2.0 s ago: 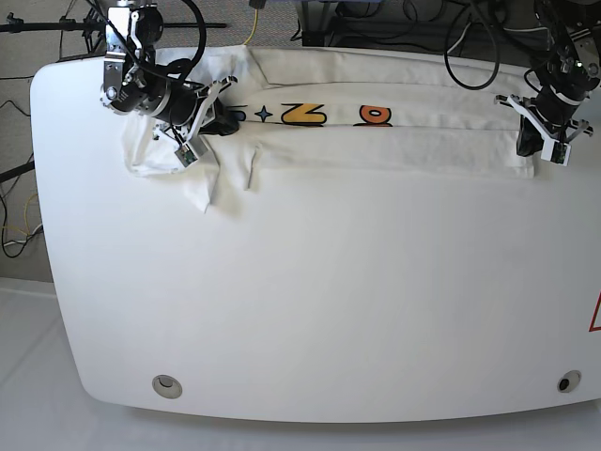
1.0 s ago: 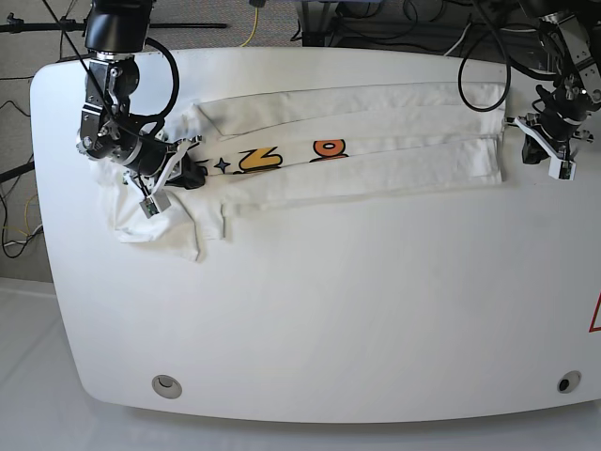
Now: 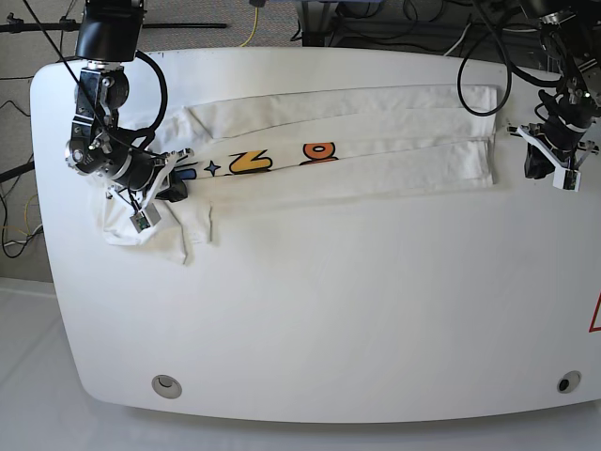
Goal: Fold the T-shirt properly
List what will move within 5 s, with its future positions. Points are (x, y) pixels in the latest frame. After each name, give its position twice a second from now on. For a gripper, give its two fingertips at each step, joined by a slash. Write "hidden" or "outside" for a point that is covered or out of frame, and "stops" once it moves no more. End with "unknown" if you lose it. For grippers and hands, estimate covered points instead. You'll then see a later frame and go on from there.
white printed T-shirt: (275, 159) (275, 159) (275, 159) (275, 159) (275, 159) (275, 159) (276, 160) (279, 162) (281, 164) (293, 162) (295, 163)
robot's left gripper: (535, 179)/(531, 178) (537, 196)/(526, 195) (555, 199)/(522, 194) (562, 187)/(522, 179) (527, 144)/(502, 135) (525, 142)/(487, 131) (514, 137)/(495, 132) (491, 151)/(465, 145) (498, 155)/(464, 149) (501, 142)/(482, 139) (486, 149)/(483, 148)
robot's right gripper: (185, 196)/(185, 196) (193, 198)/(192, 198) (201, 196)/(200, 196) (203, 194)/(201, 196) (219, 196)/(213, 199) (231, 195)/(222, 199) (217, 200)/(209, 204) (221, 196)/(212, 200) stops

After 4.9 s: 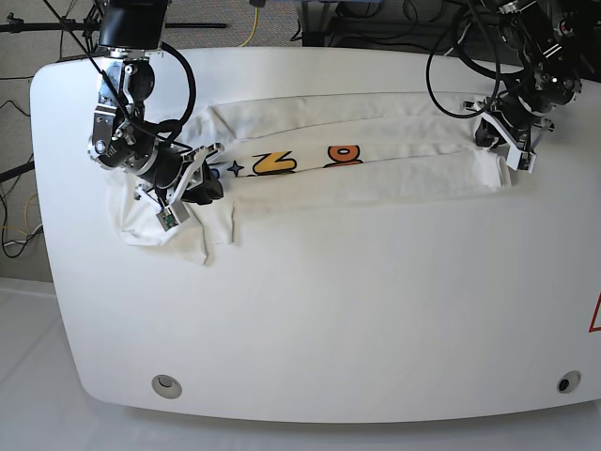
white printed T-shirt: (295, 163) (296, 164) (295, 164) (283, 166) (268, 167) (251, 168) (233, 170) (225, 170) (218, 170) stops
robot's left gripper: (486, 147)/(483, 147) (486, 154)/(483, 153) (482, 154)/(479, 153) (438, 166)/(435, 164) (435, 169)/(433, 167) (381, 170)/(378, 168) (336, 175)/(333, 173) (285, 157)/(283, 154) (267, 152)/(264, 149) (270, 153)/(268, 151) (269, 146)/(267, 143)

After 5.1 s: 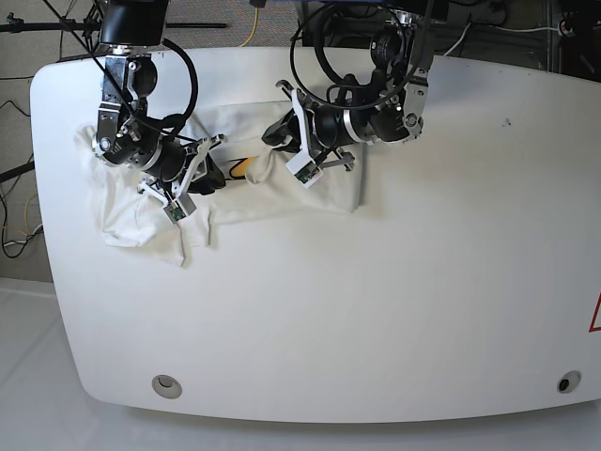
robot's left gripper: (269, 145)/(267, 143) (271, 163)/(250, 139) (270, 168)/(241, 133) (268, 171)/(240, 139) (287, 158)/(261, 125) (301, 152)/(276, 123) (320, 139)/(305, 123) (334, 145)/(334, 144) (331, 142)/(323, 136) (336, 140)/(327, 133) (343, 151)/(336, 146)
robot's right gripper: (222, 186)/(214, 190) (223, 186)/(215, 190) (223, 184)/(215, 188) (223, 183)/(215, 187) (223, 182)/(215, 186) (222, 184)/(214, 188) (220, 182)/(212, 187) (184, 200)/(164, 209) (180, 208)/(158, 216) (152, 223)/(128, 228) (119, 203)/(85, 200)

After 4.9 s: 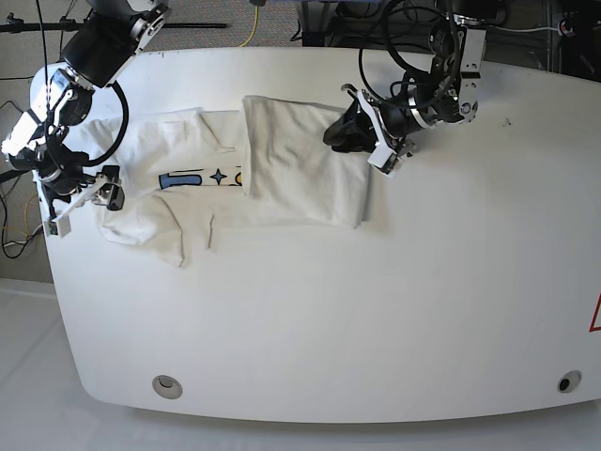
white printed T-shirt: (223, 173) (223, 173) (224, 174) (224, 175) (226, 175) (226, 175) (228, 175) (228, 175) (230, 175) (232, 176) (235, 177)
robot's right gripper: (120, 207)/(86, 205) (157, 202)/(125, 206) (131, 176)/(101, 177) (119, 167)/(91, 163) (93, 175)/(66, 169) (87, 172)/(61, 164) (127, 166)/(101, 159) (131, 172)/(107, 165) (131, 180)/(110, 171) (126, 183)/(109, 171) (152, 186)/(132, 178)

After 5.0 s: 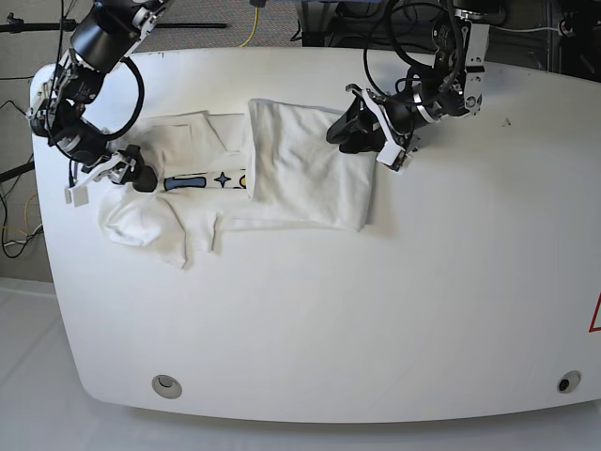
white printed T-shirt: (235, 177) (236, 177) (238, 177) (238, 176) (238, 175) (243, 176) (252, 176) (269, 176) (281, 182) (289, 188) (302, 186)
robot's right gripper: (152, 186)/(132, 178) (164, 189)/(144, 182) (162, 190)/(142, 183) (167, 183)/(157, 180) (161, 176)/(157, 176) (169, 186)/(164, 186) (185, 185)/(180, 185) (230, 187)/(226, 189) (255, 203)/(251, 204) (275, 208)/(270, 209) (297, 195)/(292, 197)

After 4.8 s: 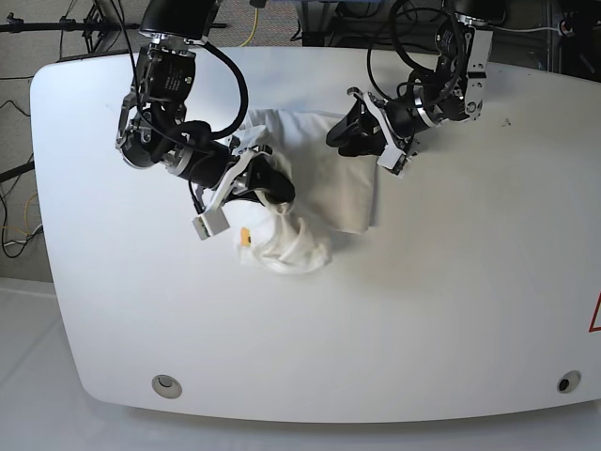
white printed T-shirt: (300, 186) (304, 185) (308, 184) (324, 188) (348, 195) (341, 191) (338, 189) (340, 192) (338, 189) stops
robot's left gripper: (345, 152)/(335, 144) (346, 152)/(336, 144) (339, 150)/(329, 143) (338, 146)/(328, 138) (339, 140)/(329, 132) (339, 145)/(329, 138) (348, 150)/(337, 142) (352, 153)/(341, 145) (326, 143)/(316, 135) (347, 147)/(337, 137) (355, 141)/(345, 131)
robot's right gripper: (291, 197)/(287, 199) (306, 191)/(299, 193) (319, 187)/(314, 189) (362, 190)/(358, 193) (384, 207)/(379, 210) (367, 195)/(356, 202) (376, 197)/(353, 214) (381, 214)/(356, 233) (411, 197)/(393, 215) (397, 201)/(375, 220) (370, 170)/(349, 187)

